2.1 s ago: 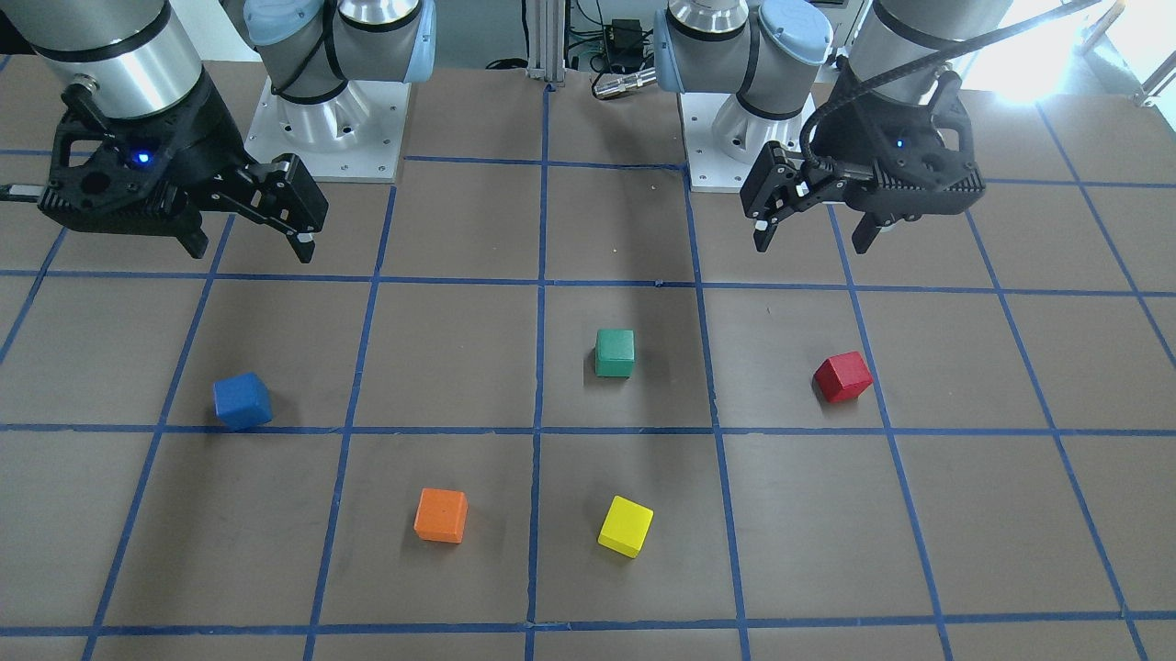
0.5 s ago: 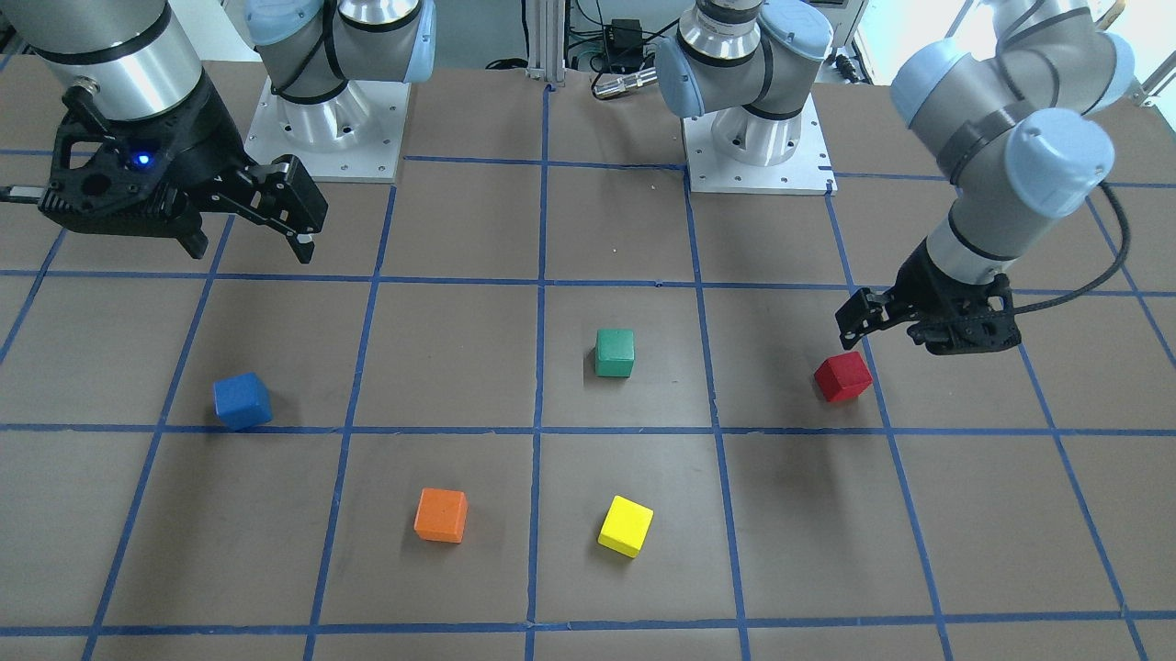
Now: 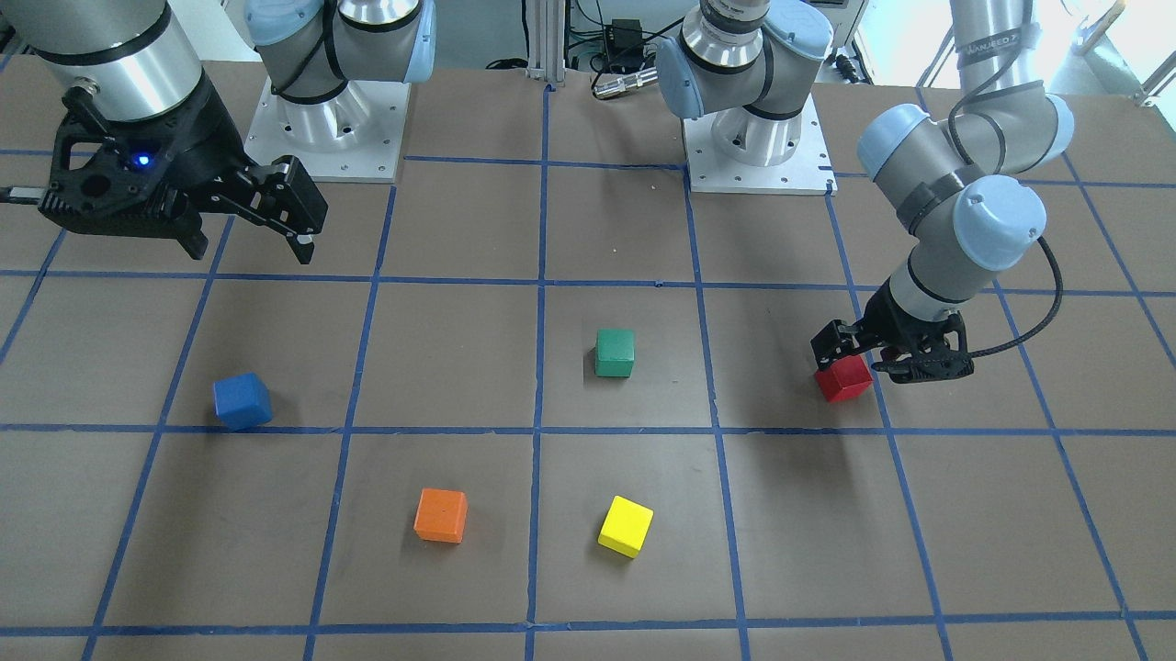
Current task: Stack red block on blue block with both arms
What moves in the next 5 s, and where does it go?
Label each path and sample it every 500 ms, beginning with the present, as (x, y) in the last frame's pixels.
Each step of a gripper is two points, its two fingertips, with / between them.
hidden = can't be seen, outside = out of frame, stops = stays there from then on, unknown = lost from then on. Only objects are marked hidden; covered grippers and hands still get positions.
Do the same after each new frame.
red block: (842, 376) (845, 380) (770, 384) (687, 388) (604, 392) (553, 386) (506, 378) (459, 370) stops
robot's left gripper: (876, 374)/(818, 379) (868, 387)/(814, 393) (864, 386)/(830, 391) (855, 409)/(815, 412) (639, 397)/(595, 396) (500, 373)/(459, 373) (471, 377)/(433, 378) (489, 372)/(425, 373) (554, 373)/(482, 376) (704, 372)/(627, 377) (802, 319)/(720, 322)
robot's right gripper: (305, 256)/(207, 251) (305, 256)/(207, 251) (305, 256)/(207, 251) (305, 256)/(208, 251) (299, 255)/(201, 250) (299, 254)/(200, 249) (297, 255)/(198, 249) (298, 254)/(200, 248) (315, 255)/(220, 249) (409, 272)/(324, 269) (454, 320)/(384, 319)

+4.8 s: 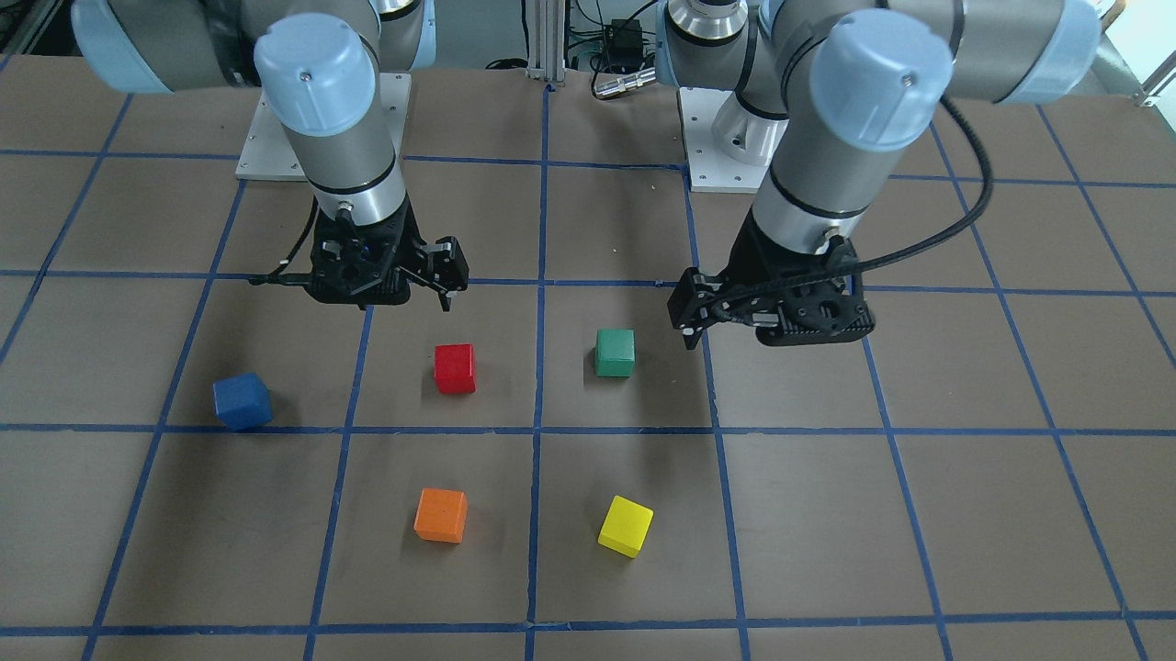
red block: (454, 369) (454, 369) (444, 368) (417, 364) (391, 360) (290, 369) (235, 378) (214, 384) (221, 386) stops
robot's left gripper: (768, 344)/(688, 348) (828, 303)/(745, 303) stops
robot's right gripper: (442, 303)/(366, 301) (465, 331)/(398, 331) (482, 361)/(417, 361) (477, 370)/(434, 370) (428, 361)/(387, 360) (316, 365)/(270, 368) (229, 368)/(181, 378) (236, 376)/(191, 388) (247, 375)/(203, 387) stops

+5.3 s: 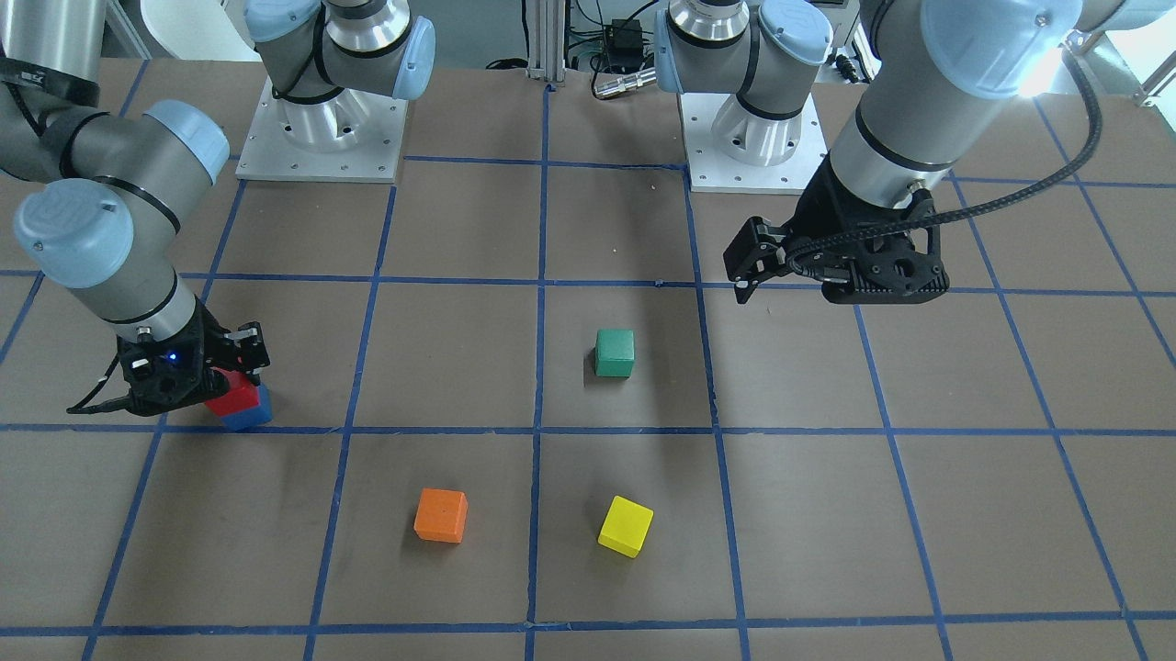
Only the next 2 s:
robot's right gripper: (253, 382)/(204, 395) (250, 374)/(173, 394) (247, 341)/(158, 348) (292, 281)/(195, 281) (293, 266)/(196, 260)

